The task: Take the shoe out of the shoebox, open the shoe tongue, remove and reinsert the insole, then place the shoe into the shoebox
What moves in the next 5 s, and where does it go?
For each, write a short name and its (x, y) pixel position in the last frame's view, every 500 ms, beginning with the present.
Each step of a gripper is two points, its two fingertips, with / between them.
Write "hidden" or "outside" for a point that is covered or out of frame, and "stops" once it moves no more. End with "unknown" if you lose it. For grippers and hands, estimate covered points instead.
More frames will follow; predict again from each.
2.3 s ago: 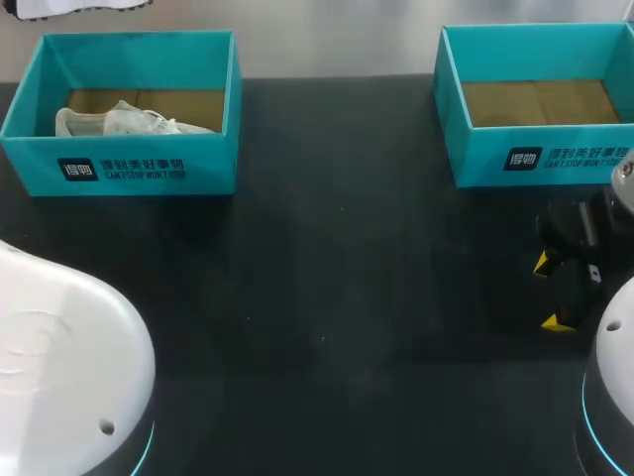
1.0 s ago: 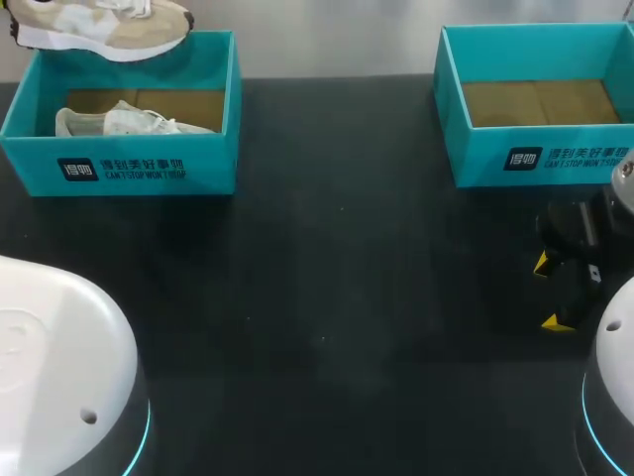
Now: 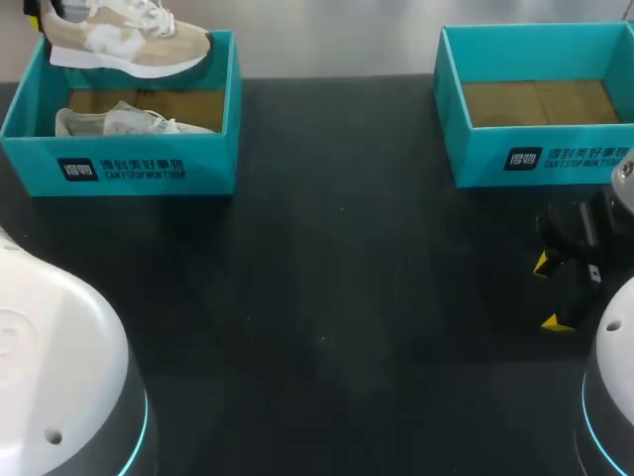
beige and white sneaker: (125, 38) (123, 46) (130, 59) (136, 67) (139, 73) (142, 80) (147, 85) (148, 88) stops
robot's left gripper: (46, 20)/(37, 18) (49, 30)/(40, 28) (56, 46)/(47, 44) (62, 52)/(53, 50) (66, 58)/(58, 56) (70, 68)/(61, 66) (77, 73)/(69, 72) (78, 79)/(69, 77) (79, 83)/(71, 82) (93, 86)/(60, 81) (99, 74)/(56, 68)

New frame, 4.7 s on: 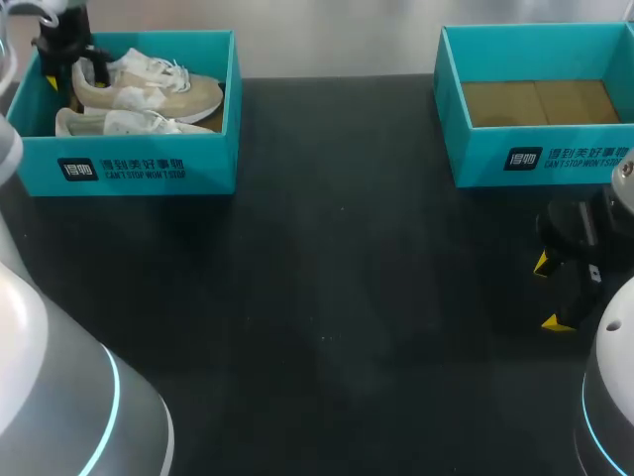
robot's left gripper: (95, 84)/(58, 79) (99, 67)/(55, 61) (90, 48)/(44, 44) (77, 48)/(28, 45) (65, 53)/(14, 49) (63, 53)/(12, 48) (68, 74)/(17, 70) (72, 97)/(22, 95) (81, 114)/(32, 112) (86, 118)/(39, 118) (88, 124)/(46, 124)

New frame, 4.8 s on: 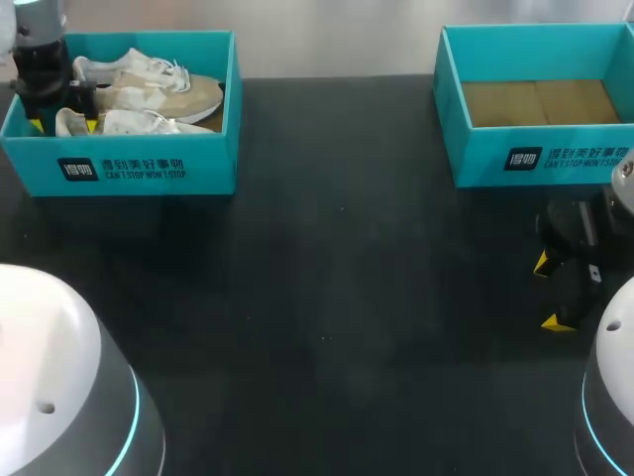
white sneaker with black logo: (134, 137) (134, 137) (134, 137) (135, 137) (138, 132) (137, 125) (129, 108) (114, 83) (97, 56) (93, 51) (103, 69)
robot's left gripper: (86, 122)/(44, 121) (89, 128)/(47, 128) (85, 135)/(51, 135) (81, 139)/(54, 139) (70, 140)/(60, 140) (67, 135)/(57, 135) (53, 113)/(43, 113) (36, 91)/(25, 91) (7, 54)/outside outside outside

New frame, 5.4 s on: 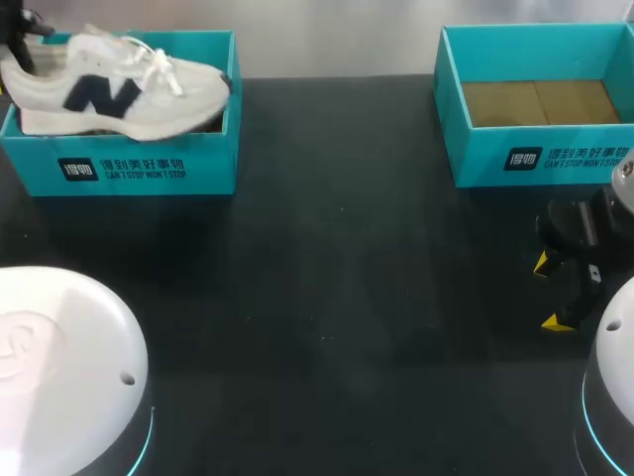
white sneaker with black logo: (113, 87) (158, 155) (195, 210) (219, 237) (263, 294) (277, 323) (291, 343) (305, 347) (318, 350) (322, 352) (325, 352)
robot's left gripper: (15, 84)/(2, 82) (60, 166)/(46, 164) (87, 200)/(74, 197) (117, 228)/(103, 225) (152, 281)/(139, 278) (178, 320)/(165, 318) (184, 324)/(172, 322) (208, 333)/(196, 331) (221, 333)/(209, 330) (224, 333)/(213, 330) (236, 334)/(211, 328)

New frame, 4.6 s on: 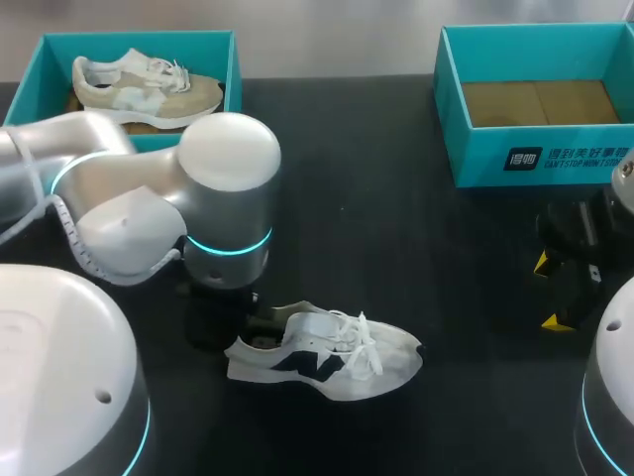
robot's left gripper: (225, 333)/(214, 330) (243, 333)/(210, 326) (235, 316)/(176, 316) (204, 293)/(144, 312) (167, 283)/(117, 320) (153, 271)/(113, 322) (146, 263)/(121, 317) (144, 286)/(131, 336) (148, 293)/(135, 341) (154, 296)/(141, 343) (183, 302)/(169, 348)

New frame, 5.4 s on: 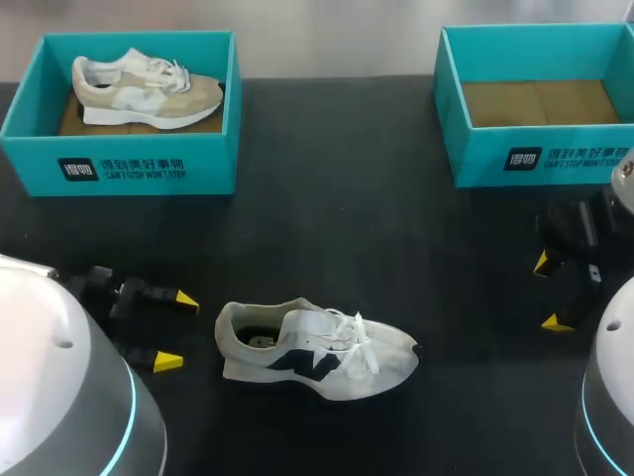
robot's left gripper: (194, 306)/(180, 353) (205, 309)/(192, 356) (220, 308)/(210, 353) (231, 314)/(220, 358) (244, 314)/(234, 359) (254, 317)/(245, 362) (266, 323)/(256, 370) (271, 324)/(261, 371) (266, 319)/(259, 363) stops

